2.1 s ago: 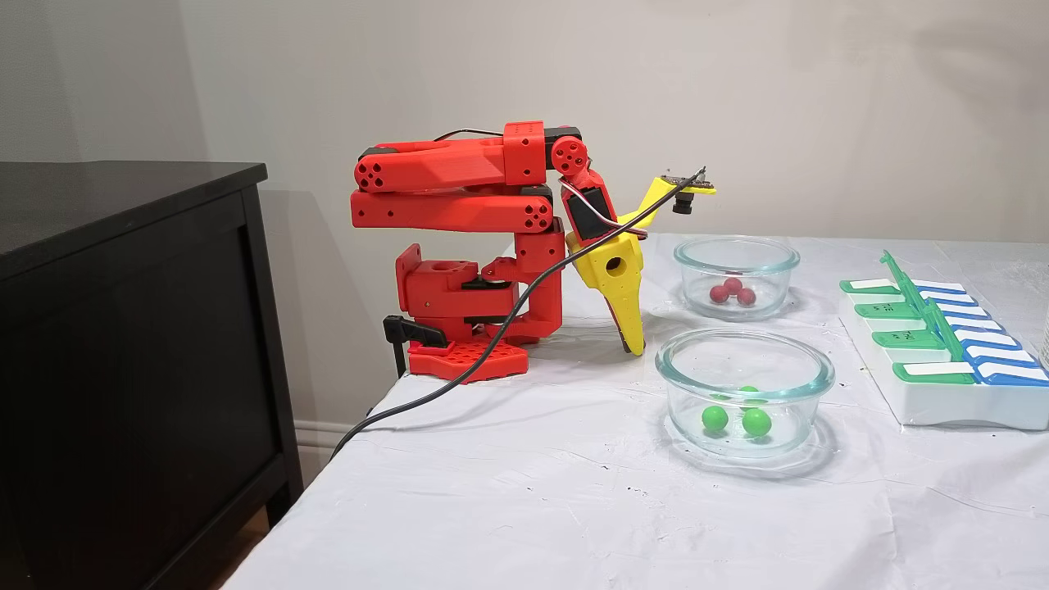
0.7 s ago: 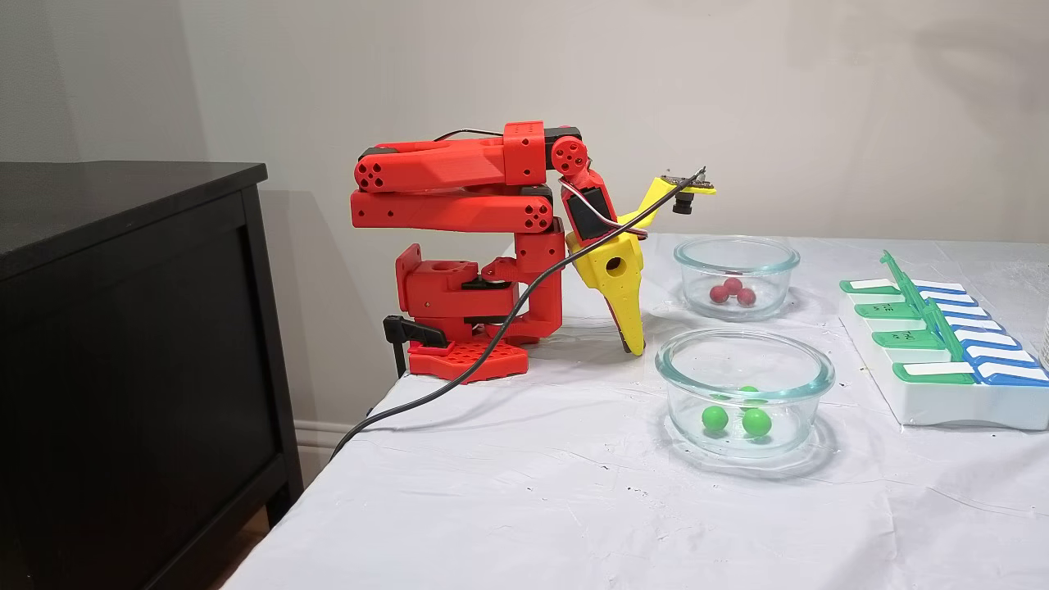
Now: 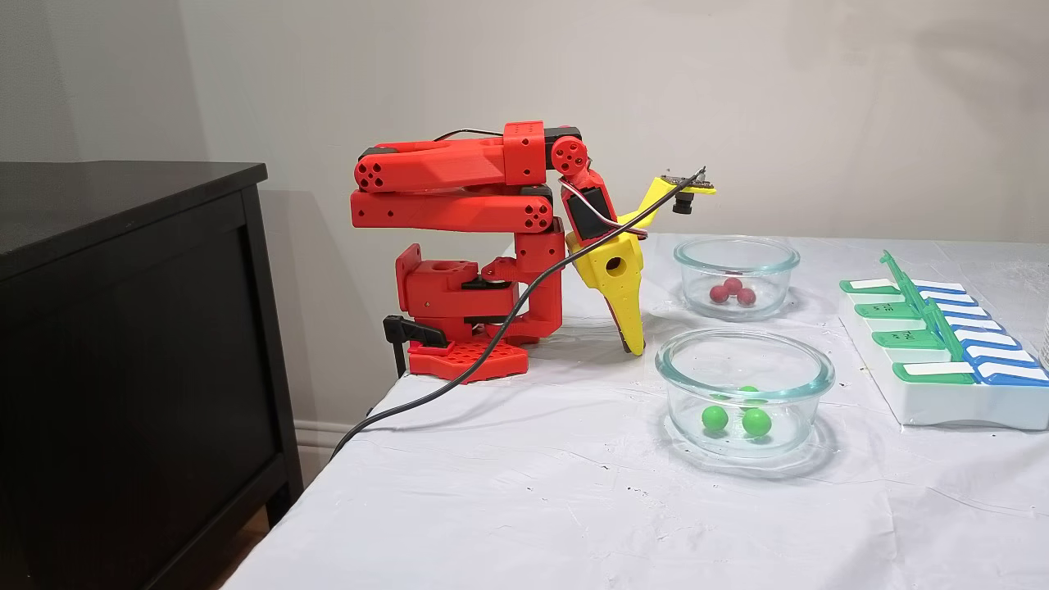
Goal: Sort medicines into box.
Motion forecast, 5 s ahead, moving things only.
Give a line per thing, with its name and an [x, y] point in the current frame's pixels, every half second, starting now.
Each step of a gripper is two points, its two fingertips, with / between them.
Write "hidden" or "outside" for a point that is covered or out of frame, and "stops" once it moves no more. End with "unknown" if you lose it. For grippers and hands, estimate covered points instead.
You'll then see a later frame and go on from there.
gripper: [638, 354]/[631, 351] [638, 354]/[631, 351] [638, 354]/[631, 351] [648, 331]/[645, 326] [666, 292]/[667, 285] [684, 254]/[690, 244] [698, 231]/[710, 225] [723, 221]/[733, 216] [716, 237]/[734, 231] [710, 252]/[735, 245] [706, 266]/[733, 259]

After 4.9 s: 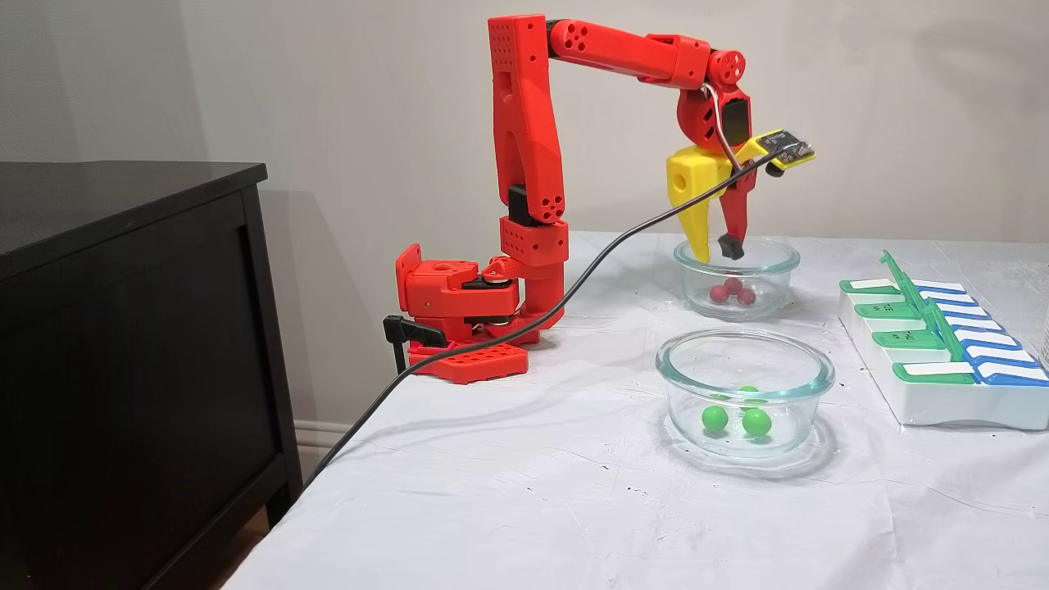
red ball: [733, 285] [733, 285] [733, 285] [733, 285] [728, 285] [721, 287] [721, 285] [720, 280] [736, 254] [816, 238] hidden
gripper: [706, 264]/[733, 257] [706, 274]/[736, 267] [706, 284]/[739, 274] [706, 297]/[739, 287] [710, 297]/[741, 287] [710, 293]/[736, 285] [710, 292]/[731, 285] [709, 286]/[726, 282] [724, 262]/[743, 258] [806, 247]/[827, 236] [834, 263]/[859, 249]

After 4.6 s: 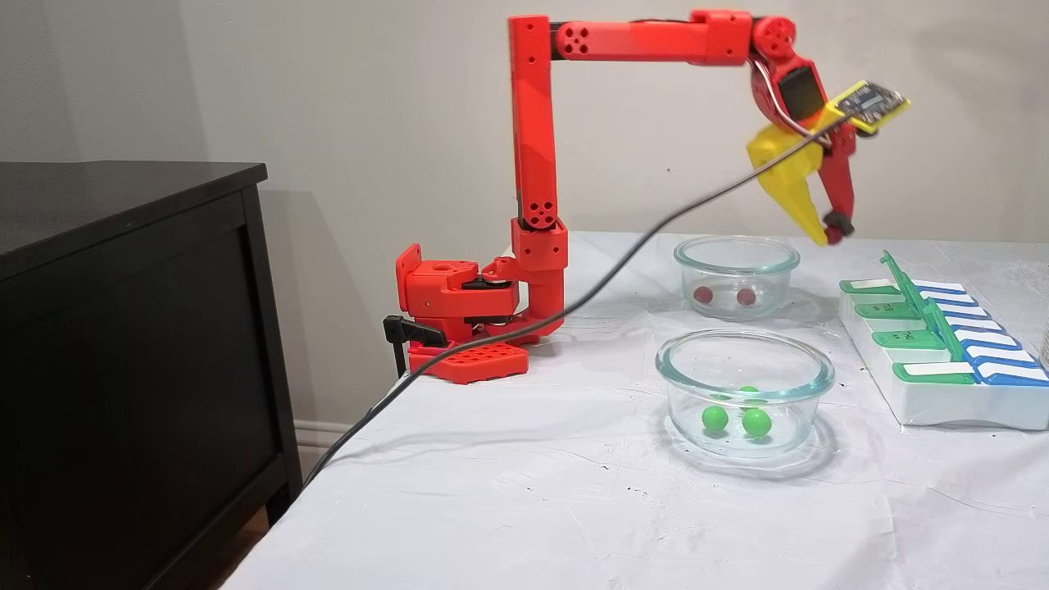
red ball: [746, 297] [746, 297] [746, 297] [746, 297] [746, 297] [746, 297] [746, 297] [743, 295] [721, 296] stops
gripper: [823, 244]/[844, 231] [837, 267]/[863, 253] [852, 291]/[881, 275] [814, 271]/[838, 260] [741, 223]/[754, 220] [697, 259]/[715, 256] [706, 292]/[728, 287] [701, 295]/[723, 290] [694, 298]/[715, 293] [695, 295]/[713, 291] [700, 290]/[715, 287]

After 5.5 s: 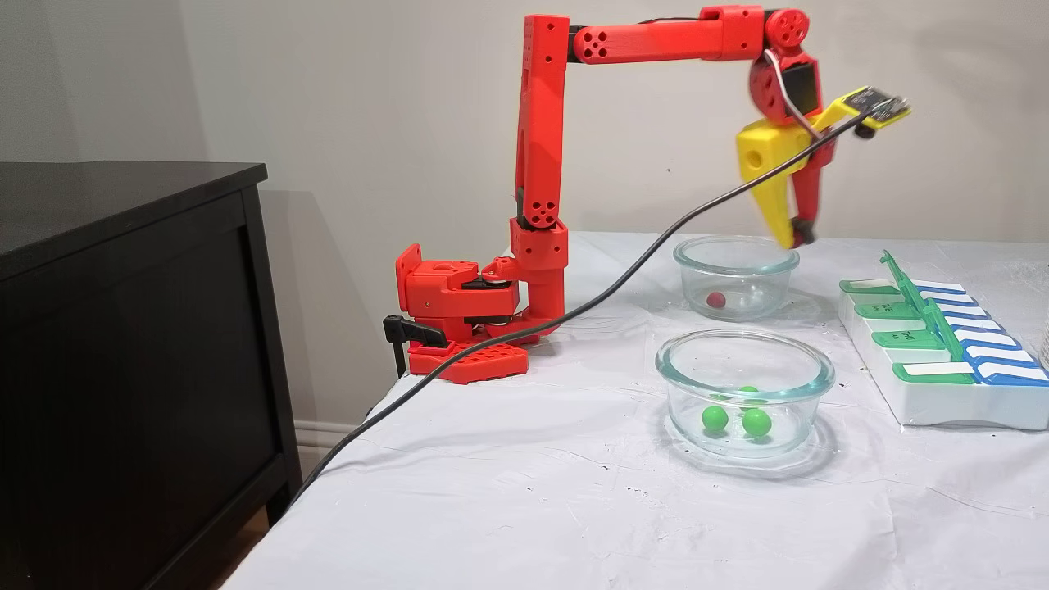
red ball: [795, 239] [879, 275] hidden hidden hidden hidden hidden hidden hidden hidden hidden
gripper: [787, 249]/[805, 241] [870, 287]/[892, 275] [832, 264]/[850, 255] [793, 241]/[808, 235] [754, 218]/[765, 215] [715, 257]/[728, 256] [718, 284]/[738, 275] [715, 297]/[730, 292] [712, 308]/[726, 304] [707, 305]/[731, 300] [702, 303]/[734, 296]

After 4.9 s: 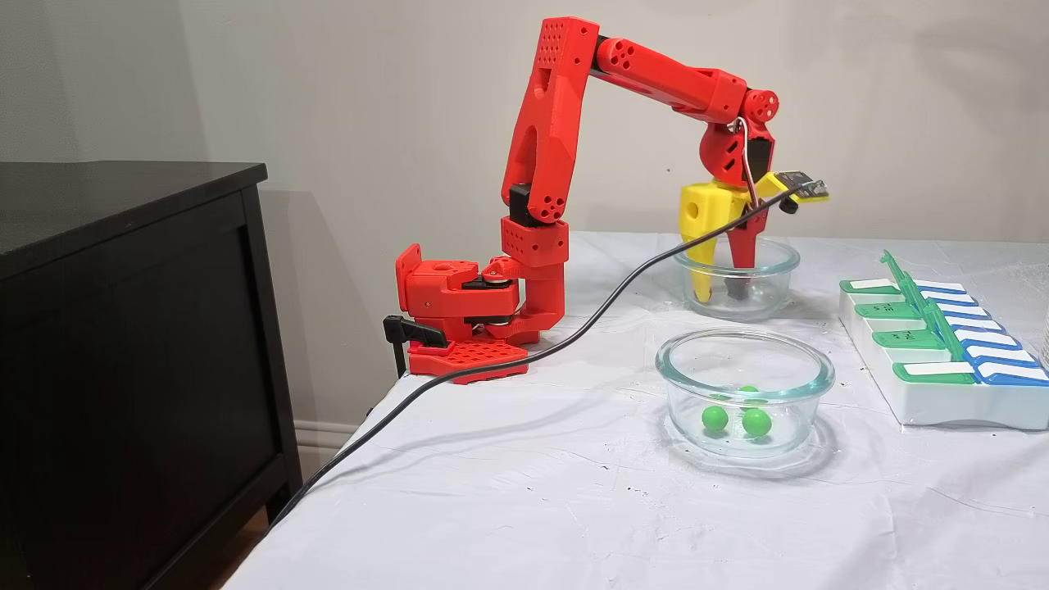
red ball: [701, 293] [704, 295] [707, 297] [710, 298] [712, 298] [708, 298] [706, 297] [706, 297] [706, 297] [738, 256] [807, 215]
gripper: [703, 303]/[736, 297] [698, 301]/[725, 295] [693, 299]/[715, 294] [692, 298]/[713, 294] [698, 300]/[724, 297] [700, 301]/[728, 299] [698, 300]/[722, 298] [698, 300]/[717, 298] [697, 299]/[714, 297] [728, 259]/[747, 254] [797, 221]/[817, 211]

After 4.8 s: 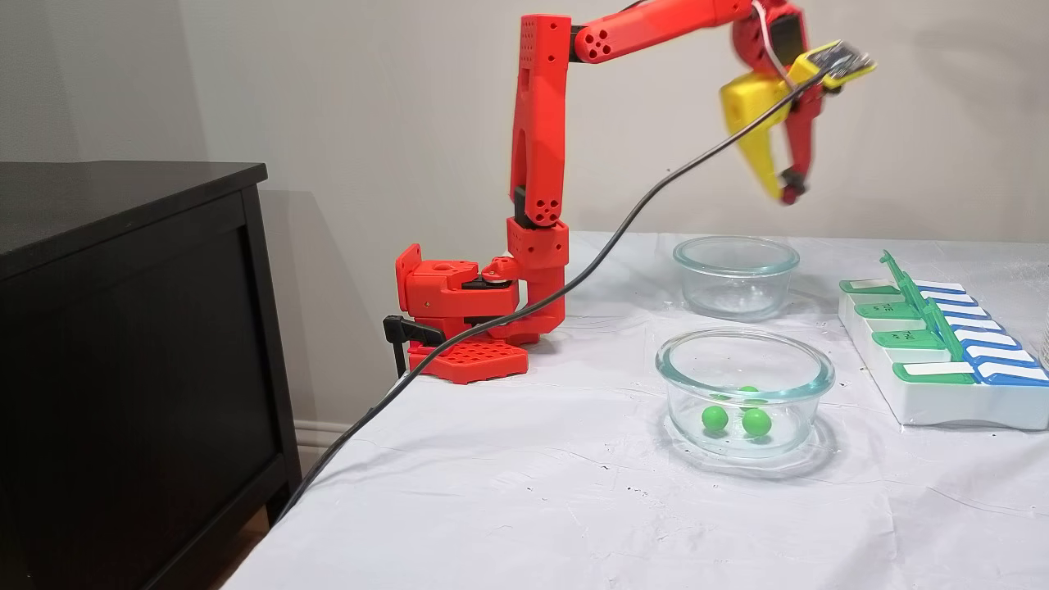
red ball: [788, 195] [835, 245] [882, 295] [910, 325] hidden hidden hidden hidden hidden hidden hidden
gripper: [779, 202]/[798, 192] [824, 251]/[846, 240] [869, 300]/[894, 289] [897, 335]/[929, 323] [898, 349]/[944, 334] [828, 344]/[862, 335] [757, 339]/[779, 336] [716, 345]/[743, 344] [718, 364]/[766, 363] [718, 380]/[772, 380] [707, 398]/[761, 397]

